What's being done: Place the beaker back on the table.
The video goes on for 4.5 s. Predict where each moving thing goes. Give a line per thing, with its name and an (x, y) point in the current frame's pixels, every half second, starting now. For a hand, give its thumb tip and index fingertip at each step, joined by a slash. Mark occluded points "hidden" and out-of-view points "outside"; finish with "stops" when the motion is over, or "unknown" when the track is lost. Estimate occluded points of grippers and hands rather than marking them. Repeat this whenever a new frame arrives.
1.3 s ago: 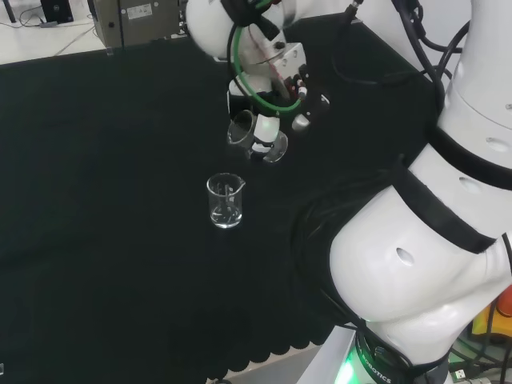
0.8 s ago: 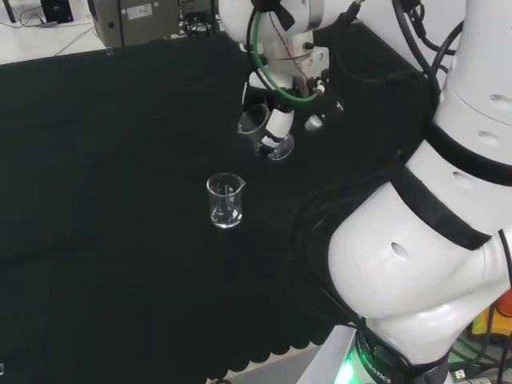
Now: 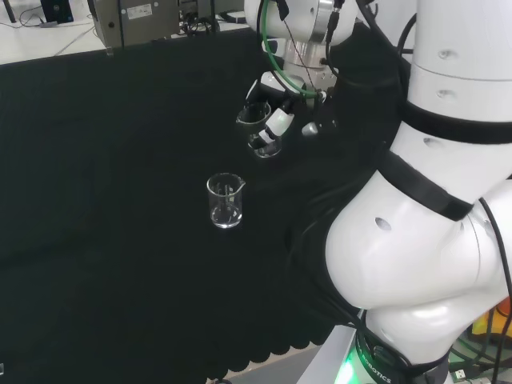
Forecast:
clear glass beaker: (260, 130) (251, 126) (243, 132) (243, 134) (244, 137) stops
white and black robot hand: (252, 145)/(244, 117) (244, 138)/(238, 112) (235, 143)/(229, 117) (236, 145)/(230, 119) (237, 148)/(230, 122) (238, 149)/(233, 123) (237, 153)/(230, 126) (239, 150)/(229, 121) (239, 149)/(226, 117) (238, 143)/(221, 102)

